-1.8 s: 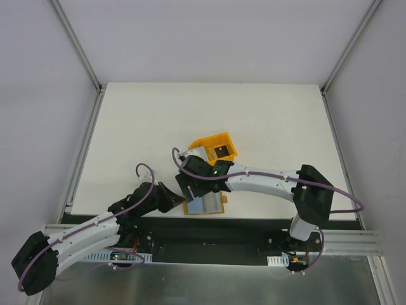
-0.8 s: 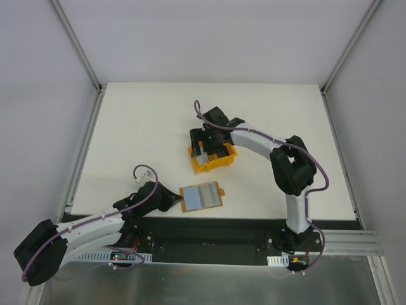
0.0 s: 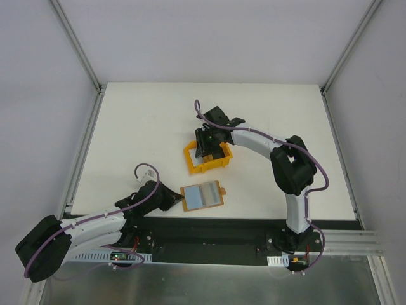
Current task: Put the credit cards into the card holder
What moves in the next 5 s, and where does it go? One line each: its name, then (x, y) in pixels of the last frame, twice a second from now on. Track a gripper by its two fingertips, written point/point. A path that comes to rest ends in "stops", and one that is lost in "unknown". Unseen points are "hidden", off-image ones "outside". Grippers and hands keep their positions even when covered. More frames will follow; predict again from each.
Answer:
gold credit card: (206, 156) (205, 153) (206, 154) (209, 172) (203, 192) (203, 196) (201, 197) (198, 198) (196, 198) (194, 198) (191, 199)
robot's right gripper: (197, 156)/(202, 155) (201, 154)/(201, 154) (209, 141)/(209, 141) (213, 179)/(213, 179) (207, 190)/(207, 190) (206, 195)/(206, 195) (205, 195)/(205, 195) (198, 198)/(198, 198) (200, 194)/(207, 194) (193, 198)/(199, 198) (193, 200)/(199, 199)

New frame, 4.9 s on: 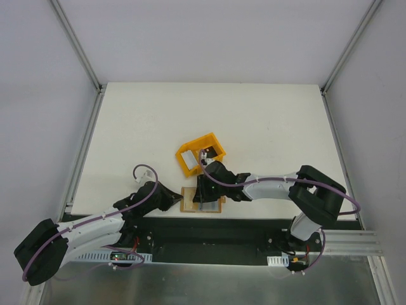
orange card holder with clear sleeves: (202, 200) (203, 198) (215, 205) (219, 206) (212, 199) (218, 200) (217, 201) (205, 204) stops
gold credit card: (190, 200) (192, 198) (205, 202) (210, 202) (203, 196) (208, 196) hidden hidden hidden hidden hidden
robot's left gripper: (182, 196)/(182, 196) (183, 194)/(183, 194) (196, 190)/(196, 190) (209, 198)/(209, 198) (194, 189)/(194, 189) (207, 189)/(207, 189) (207, 190)/(208, 190) (184, 203)/(184, 203) stops
robot's right gripper: (193, 201)/(197, 200) (197, 194)/(206, 192) (218, 193)/(222, 192) (229, 191)/(232, 191) (225, 189)/(228, 188) (225, 185)/(229, 185) (228, 182)/(233, 182) (215, 196)/(221, 196) (209, 201)/(215, 201) (205, 202)/(211, 201) (193, 204)/(199, 203)

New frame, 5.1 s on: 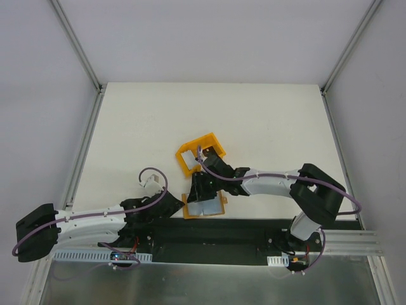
orange card holder with clear sleeves: (204, 205) (204, 204) (204, 204) (203, 204) (203, 203) (203, 203) (204, 202) (203, 199) (201, 197) stops
robot's right gripper: (188, 201)/(194, 200) (190, 191)/(196, 191) (207, 197)/(214, 197) (205, 200)/(212, 200) (189, 202)/(195, 202) (182, 194)/(188, 194) (201, 179)/(210, 178) (188, 153)/(200, 151) (184, 159)/(196, 156) (184, 161)/(194, 159) (187, 161)/(192, 160)

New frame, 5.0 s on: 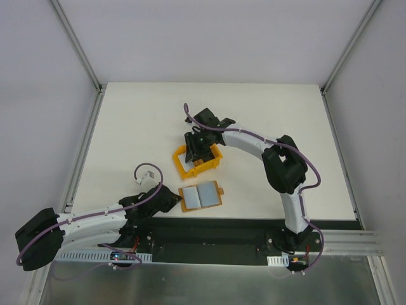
orange card holder with clear sleeves: (200, 196) (200, 196) (200, 196) (201, 196) (201, 196) (202, 196) (203, 197) (203, 198) (206, 201) stops
gold credit card: hidden (195, 159) (195, 159) (195, 159) (195, 159) (193, 159) (196, 156) (203, 157) (207, 187) (211, 198) (211, 200)
robot's right gripper: (187, 161)/(192, 160) (189, 160)/(191, 160) (189, 157)/(189, 157) (185, 158)/(194, 156) (185, 163)/(191, 162) (187, 159)/(188, 158) (193, 151)/(193, 151) (207, 155)/(207, 155) (212, 188)/(212, 188) (214, 197)/(214, 197) (215, 198)/(215, 198)

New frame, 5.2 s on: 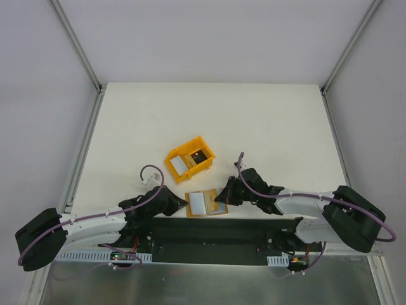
gold credit card: (211, 201) (206, 202) (200, 203) (197, 203) (196, 203) (195, 203) (194, 204) (196, 203) (204, 200) (210, 198) hidden
robot's left gripper: (186, 203)/(186, 203) (186, 203)/(186, 203) (186, 203)/(186, 203) (186, 202)/(186, 202) (186, 202)/(186, 202) (186, 202)/(186, 202) (184, 202)/(185, 202) (186, 200)/(186, 200) (192, 194)/(192, 194) (213, 191)/(213, 191) (215, 198)/(223, 196)
robot's right gripper: (215, 199)/(215, 199) (210, 201)/(210, 201) (204, 203)/(204, 203) (202, 200)/(206, 201) (197, 202)/(203, 202) (193, 204)/(199, 203) (215, 193)/(227, 192) (224, 201)/(231, 200) (226, 200)/(226, 200) (226, 197)/(226, 197) (227, 195)/(227, 195)

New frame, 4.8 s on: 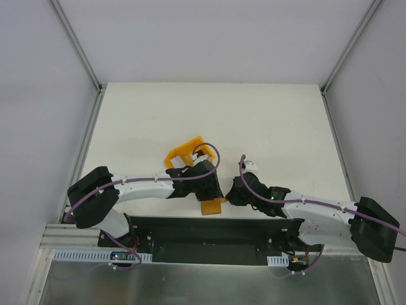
robot's left gripper: (215, 198)/(223, 196) (210, 193)/(221, 191) (203, 195)/(207, 195) (204, 197)/(206, 196) (208, 197)/(208, 197) (202, 198)/(208, 197) (195, 201)/(202, 200) (194, 203)/(204, 201) (198, 203)/(203, 202) stops
robot's right gripper: (227, 196)/(227, 196) (227, 196)/(227, 196) (226, 196)/(226, 196) (224, 196)/(224, 196) (221, 196)/(221, 196) (212, 199)/(214, 199) (207, 199)/(212, 200) (208, 200)/(210, 200) (208, 203)/(211, 203) (210, 202)/(212, 201) (210, 201)/(212, 200)

